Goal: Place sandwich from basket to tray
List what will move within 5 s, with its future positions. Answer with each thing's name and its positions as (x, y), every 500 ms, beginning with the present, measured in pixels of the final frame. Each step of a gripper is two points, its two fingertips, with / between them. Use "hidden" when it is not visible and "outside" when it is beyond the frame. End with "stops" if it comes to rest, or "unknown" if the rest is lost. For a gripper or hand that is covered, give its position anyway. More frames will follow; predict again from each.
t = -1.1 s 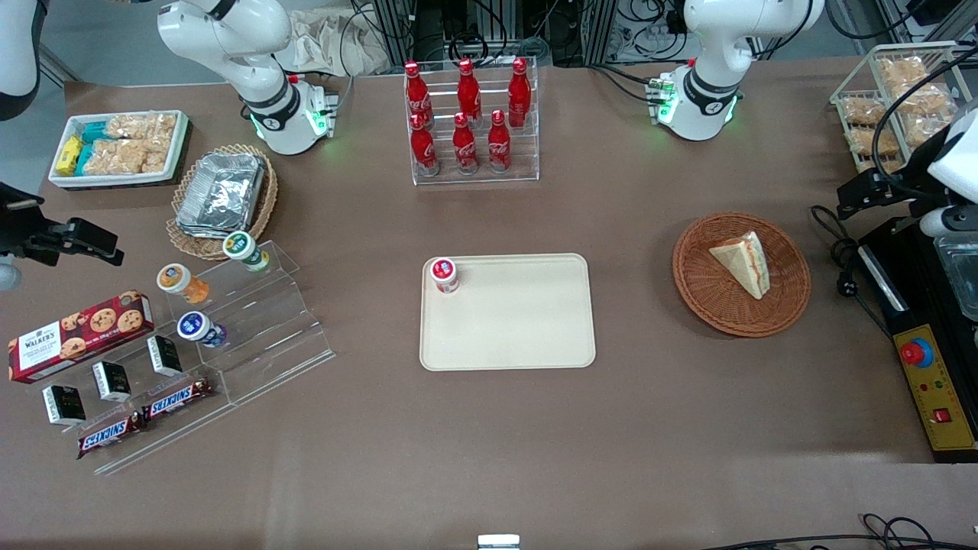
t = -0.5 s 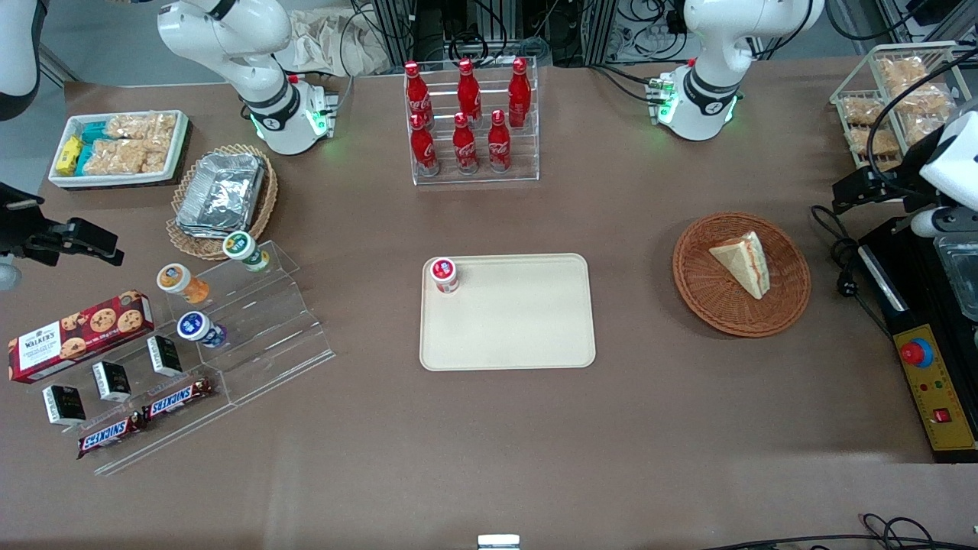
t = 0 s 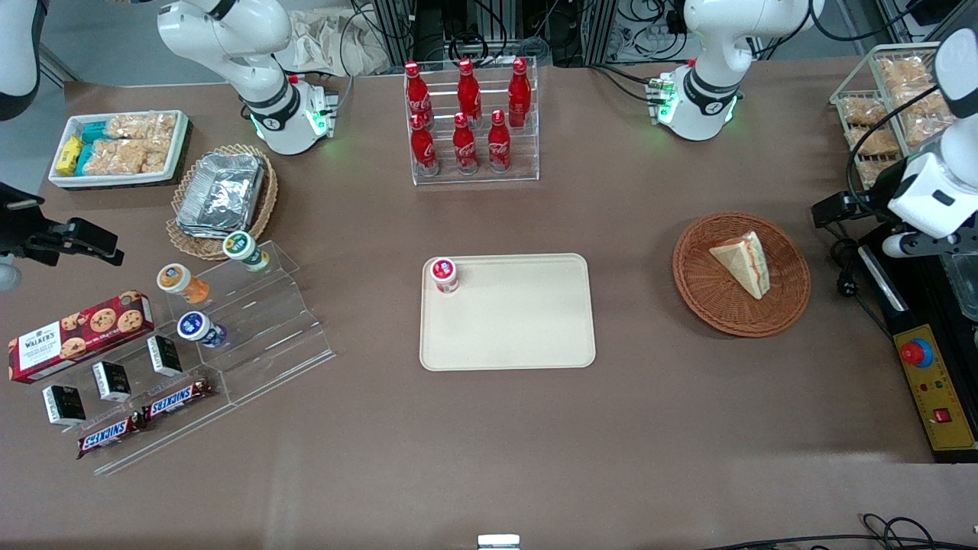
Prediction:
triangular sandwich: (744, 263) (744, 263) (744, 263) (744, 263) (744, 263) (744, 263) (750, 266) (774, 267) (794, 263) (758, 260) (707, 261)
gripper: (816, 224)/(871, 217) (785, 242)/(827, 224) (762, 257)/(795, 233) (742, 262)/(772, 239) (736, 263)/(765, 241) (735, 262)/(754, 247) (742, 259)/(751, 253) (767, 260)/(776, 256) (792, 249)/(803, 245) (759, 237)/(772, 236) (703, 230)/(715, 230)

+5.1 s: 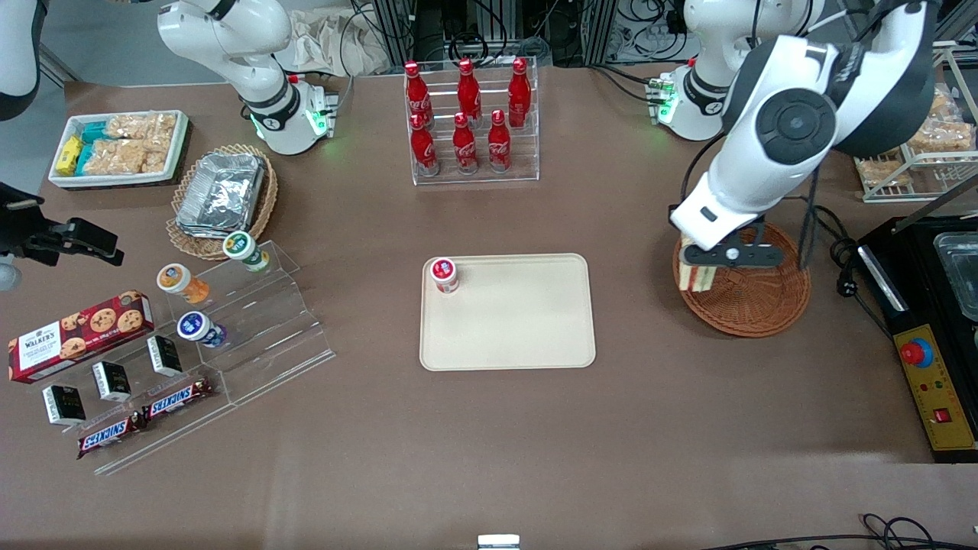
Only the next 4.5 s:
triangular sandwich: (697, 261) (623, 284) (582, 304) (568, 316) stops
gripper: (691, 233)/(703, 233) (616, 258)/(627, 258) (578, 282)/(588, 283) (566, 299)/(576, 299) (561, 306)/(574, 306) (548, 312)/(588, 311) (553, 321)/(597, 318) (575, 314)/(622, 305) (670, 279)/(722, 263) (787, 229)/(849, 222)

